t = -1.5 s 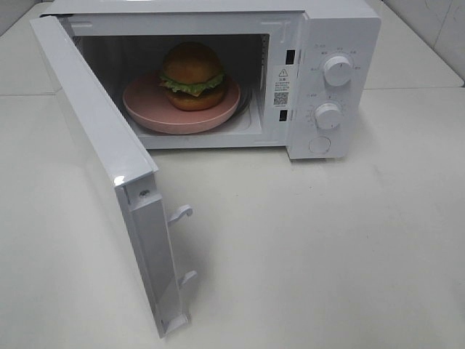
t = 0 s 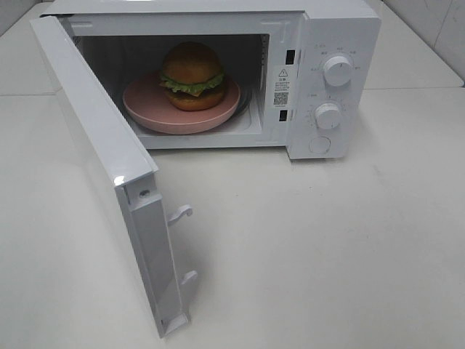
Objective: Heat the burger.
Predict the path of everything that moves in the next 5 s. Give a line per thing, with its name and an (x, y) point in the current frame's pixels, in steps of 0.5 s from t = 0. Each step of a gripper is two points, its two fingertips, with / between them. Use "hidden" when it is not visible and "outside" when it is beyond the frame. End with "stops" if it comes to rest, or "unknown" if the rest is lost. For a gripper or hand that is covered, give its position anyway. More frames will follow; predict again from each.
white microwave door: (108, 164) (108, 164) (108, 164) (108, 164) (108, 164) (108, 164) (108, 164) (108, 164) (108, 164) (116, 161) (127, 156)

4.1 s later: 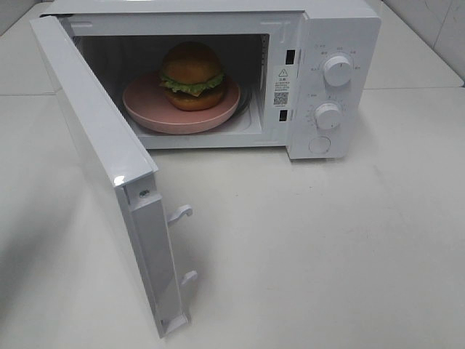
white microwave door: (108, 164) (118, 160) (129, 155) (159, 130) (170, 109) (174, 94) (174, 90) stops
left gripper: outside outside (92, 132)/(42, 131) (126, 124)/(70, 123) (161, 103)/(106, 102) (197, 85)/(143, 83) (231, 87)/(177, 83) (247, 84)/(193, 77) (248, 90)/(197, 85) (223, 193)/(162, 164) (176, 261)/(105, 217)

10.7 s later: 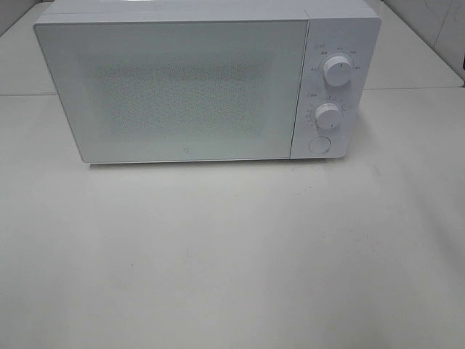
right gripper: outside outside (396, 49)/(445, 42) (341, 87)/(397, 84) (331, 115)/(387, 114) (323, 125)/(380, 126) (318, 116)/(377, 118) (306, 120)/(365, 121) (298, 115)/(357, 116) (295, 116)/(351, 116) (301, 116)/(347, 116)

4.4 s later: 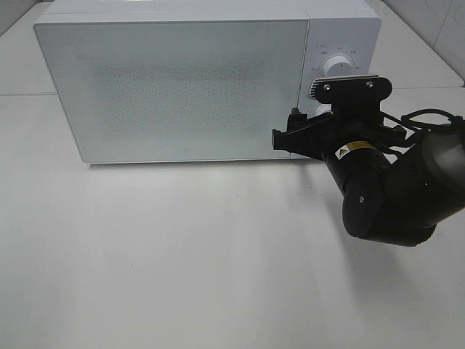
right gripper: (294, 116)/(352, 116) (300, 116)/(348, 116) (306, 116)/(344, 116) (311, 115)/(341, 117) (313, 112)/(340, 119) (319, 107)/(336, 124) (325, 104)/(331, 128) (328, 103)/(327, 129) (329, 103)/(326, 129) (330, 103)/(325, 129) (304, 99)/(302, 135)

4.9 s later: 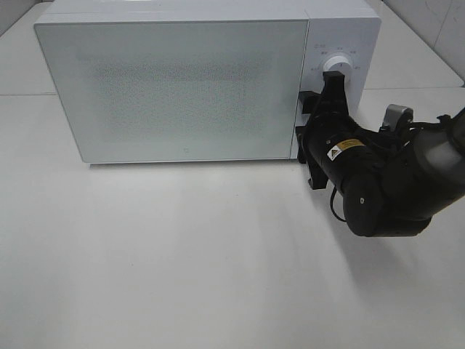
right gripper: (305, 97)/(302, 133) (297, 117)/(309, 144) (288, 138)/(316, 155) (294, 176)/(327, 174) (320, 227)/(351, 205) (365, 256)/(401, 234) outside outside outside outside outside

